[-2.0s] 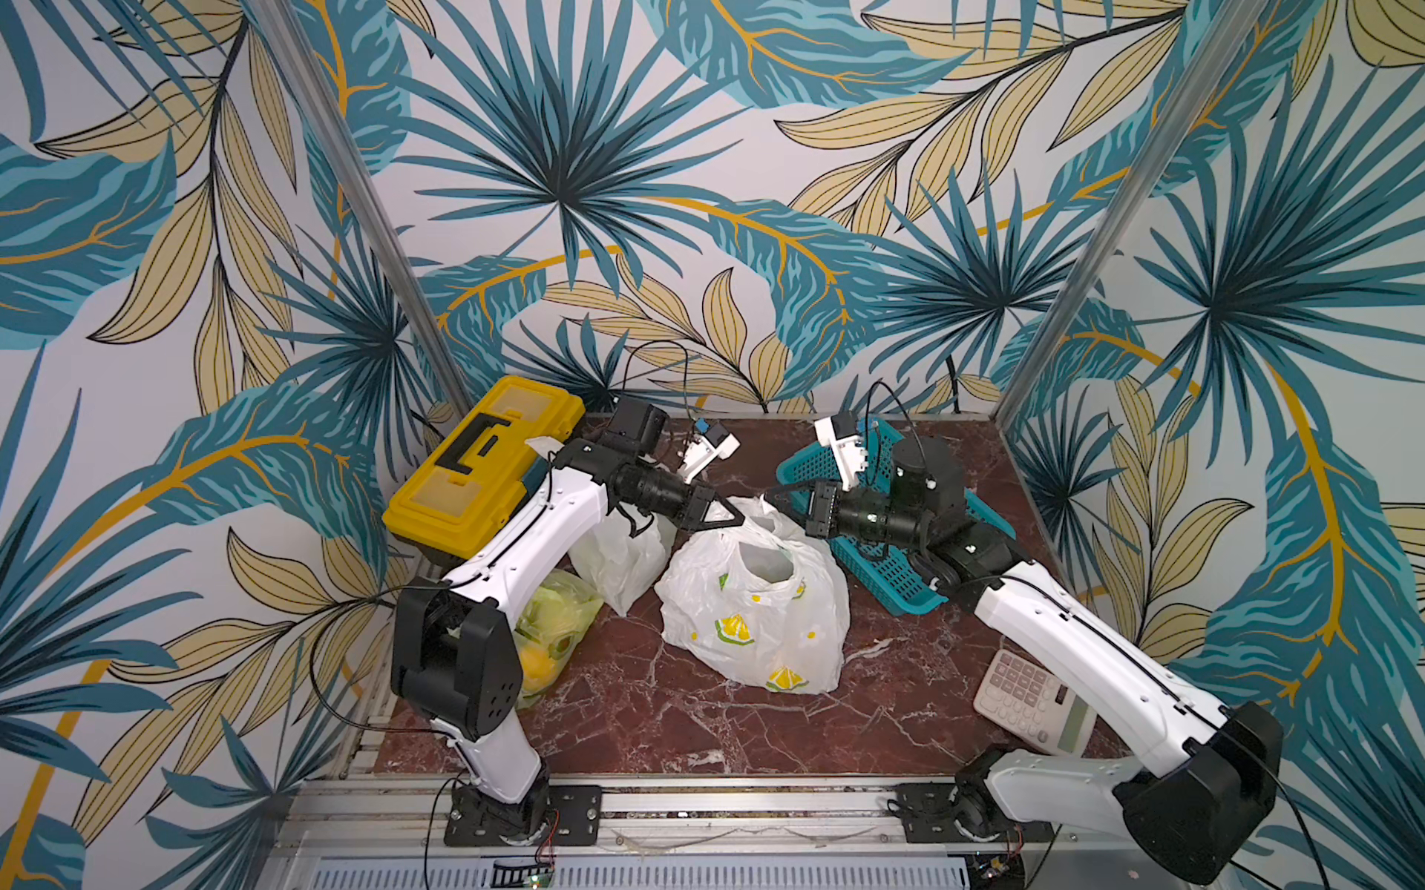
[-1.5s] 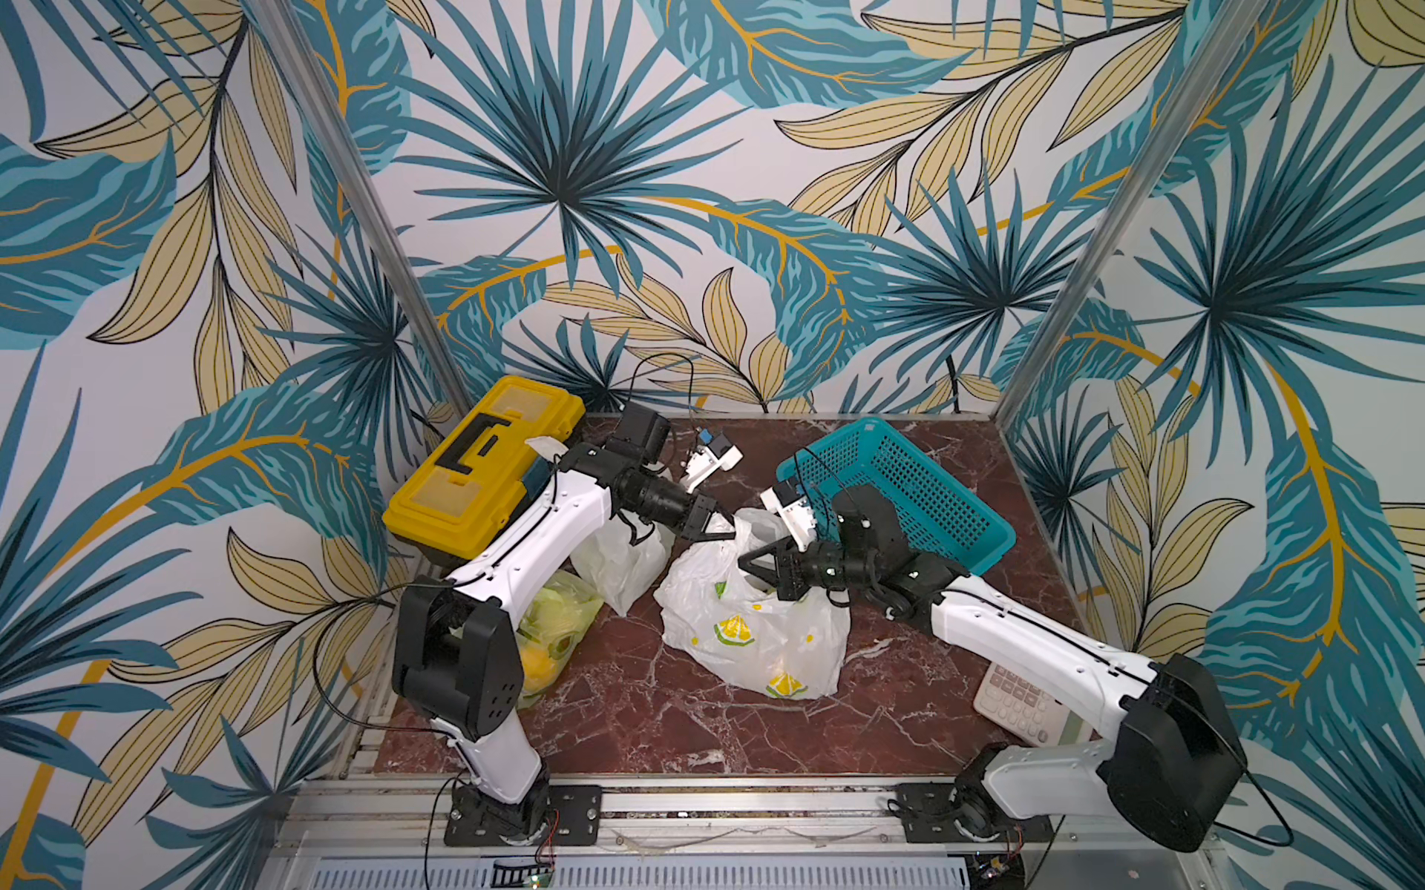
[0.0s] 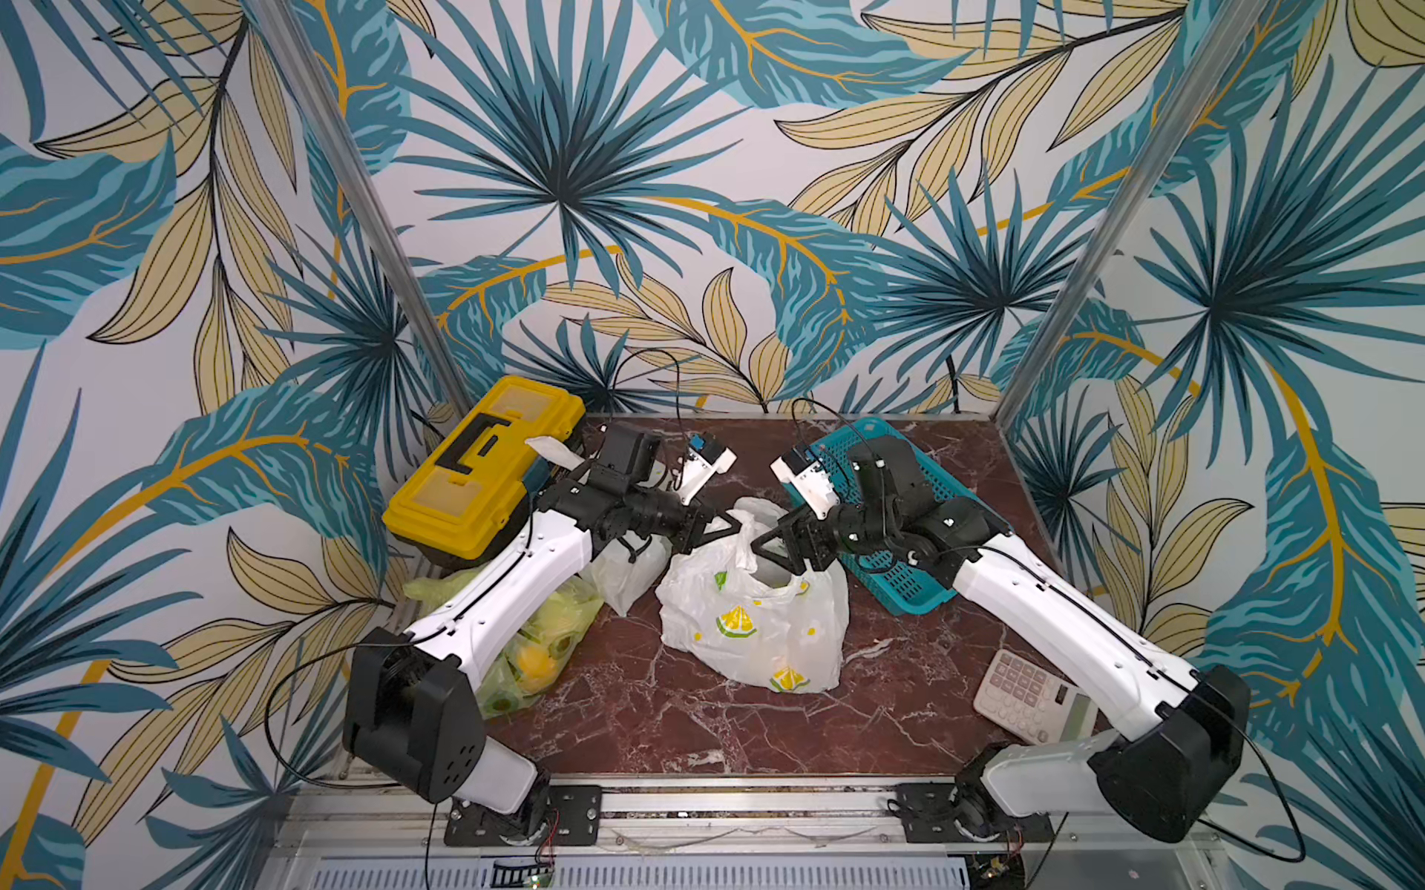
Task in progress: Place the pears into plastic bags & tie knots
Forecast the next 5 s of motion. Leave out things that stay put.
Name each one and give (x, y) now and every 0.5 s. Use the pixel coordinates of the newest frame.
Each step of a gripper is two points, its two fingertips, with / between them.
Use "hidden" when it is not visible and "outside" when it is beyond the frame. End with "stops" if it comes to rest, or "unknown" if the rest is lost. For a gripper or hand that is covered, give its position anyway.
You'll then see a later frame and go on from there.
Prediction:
robot's left gripper: (739, 527)/(740, 527) (743, 527)/(743, 527) (736, 532)/(739, 535) (725, 539)/(732, 546) (718, 541)/(728, 551) (732, 533)/(741, 543) (688, 511)/(700, 519) (695, 525)/(704, 531) (695, 520)/(702, 528) stops
robot's right gripper: (753, 547)/(778, 526) (747, 549)/(772, 529) (752, 533)/(753, 533) (731, 512)/(732, 512) (723, 514)/(724, 514) (714, 507)/(715, 506) (708, 506)/(708, 506) (706, 508)/(706, 508) (704, 510)/(704, 510) (703, 512)/(703, 511) (711, 518)/(720, 511)

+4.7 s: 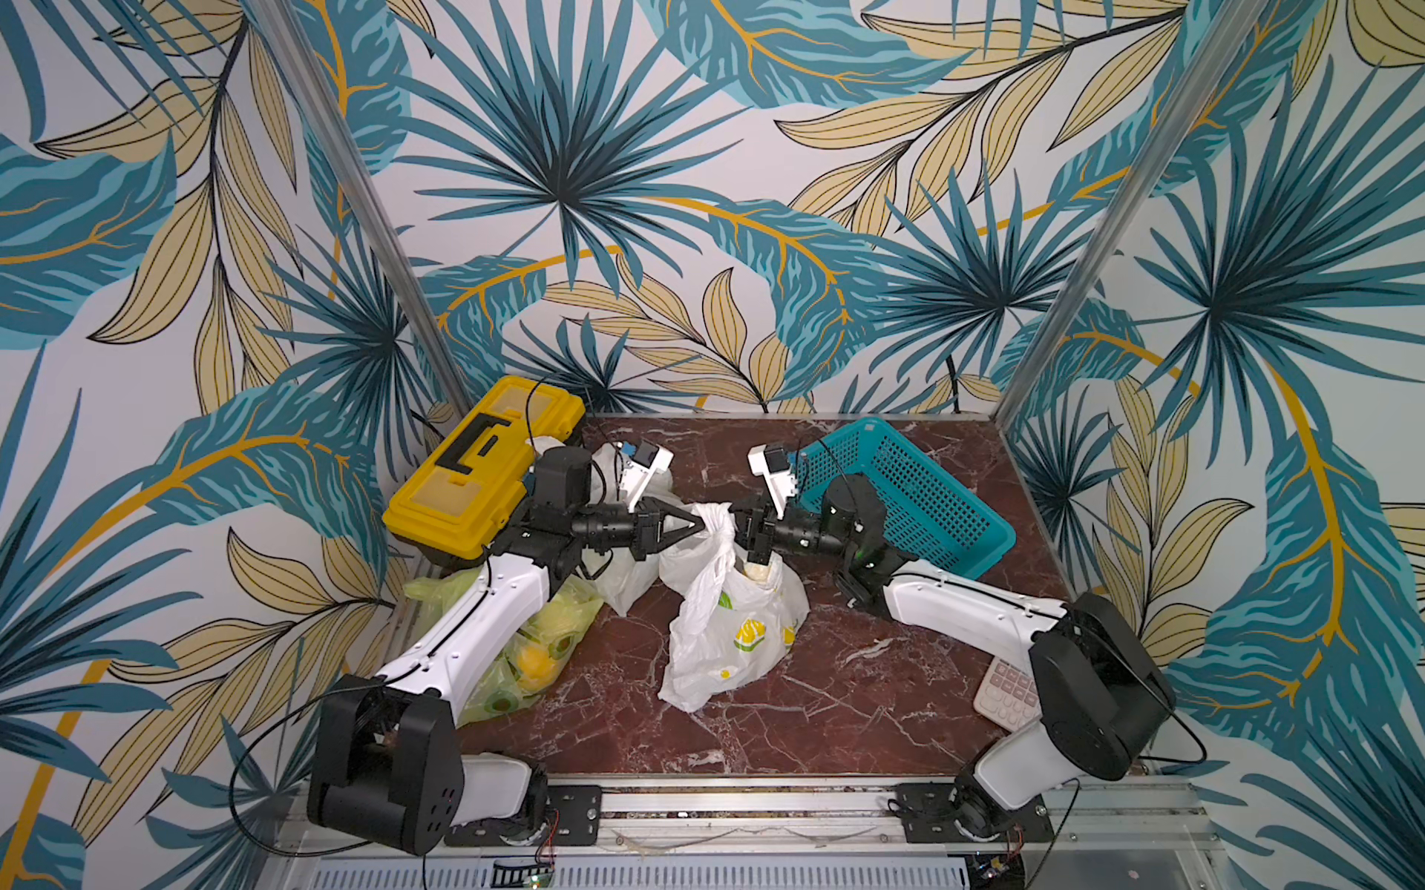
robot's left gripper: (702, 522)/(703, 522) (697, 515)/(697, 515) (695, 514)/(696, 514) (694, 516)/(695, 516) (696, 516)/(696, 516) (706, 521)/(706, 521) (697, 519)/(698, 519) (692, 525)/(693, 525) (662, 557)/(663, 557) (643, 561)/(644, 561) (618, 540)/(619, 540)
robot's right gripper: (702, 513)/(702, 512) (744, 523)/(756, 517) (716, 566)/(738, 558) (716, 559)/(734, 553) (722, 561)/(740, 556) (714, 546)/(725, 544) (742, 551)/(742, 551) (792, 546)/(793, 546) (850, 577)/(850, 576) (846, 579)/(846, 579) (825, 540)/(825, 540)

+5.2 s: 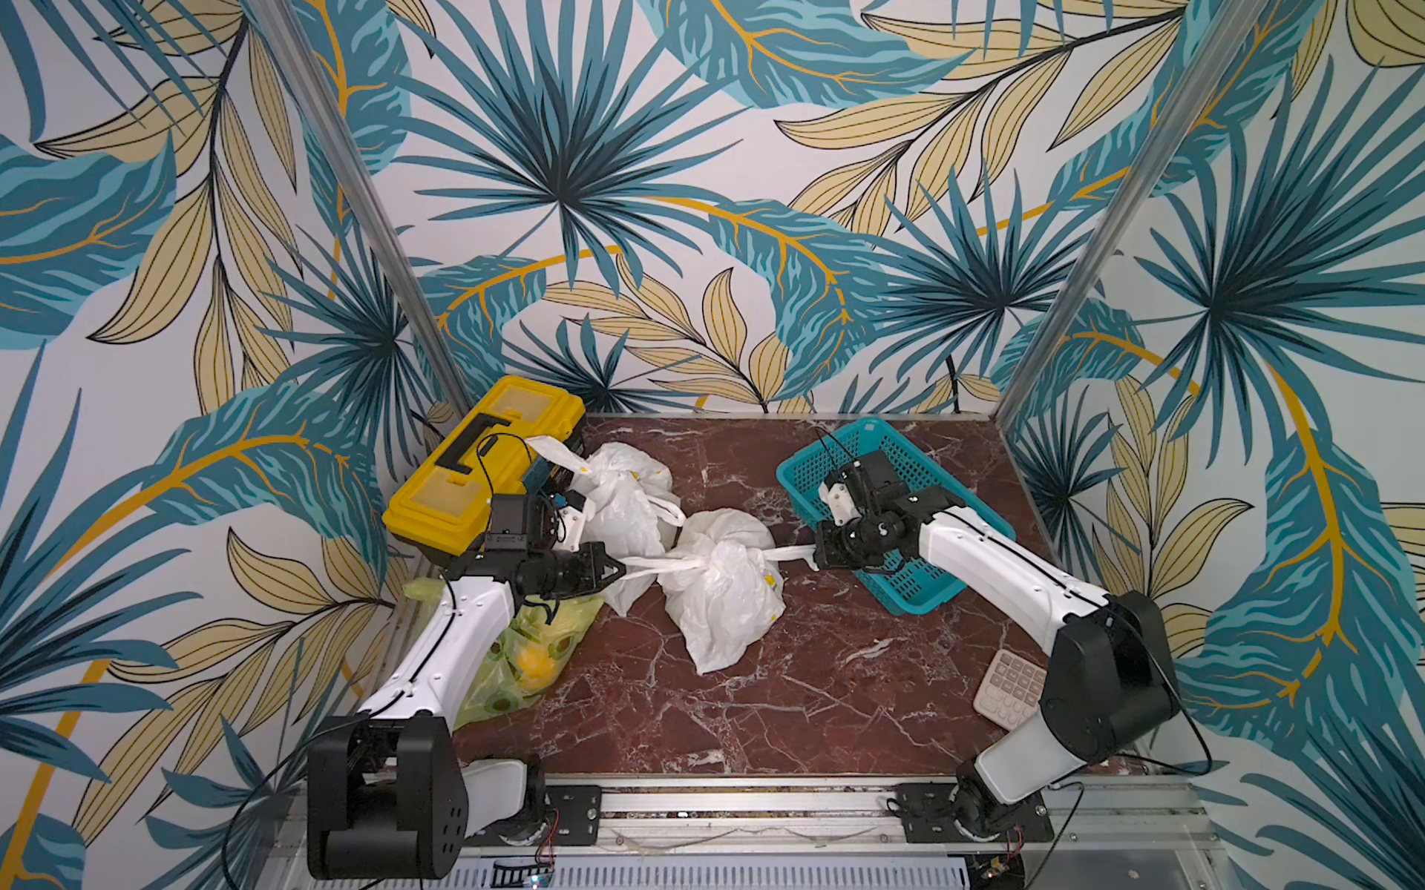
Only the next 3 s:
robot's left gripper: (620, 569)/(621, 569) (617, 562)/(618, 561) (613, 562)/(614, 561) (534, 549)/(573, 540) (516, 562)/(562, 556) (535, 536)/(587, 537) (528, 532)/(583, 531)
robot's right gripper: (818, 557)/(819, 558) (819, 548)/(819, 548) (816, 554)/(818, 554) (888, 535)/(938, 545) (909, 540)/(965, 551) (913, 521)/(970, 533) (913, 517)/(969, 529)

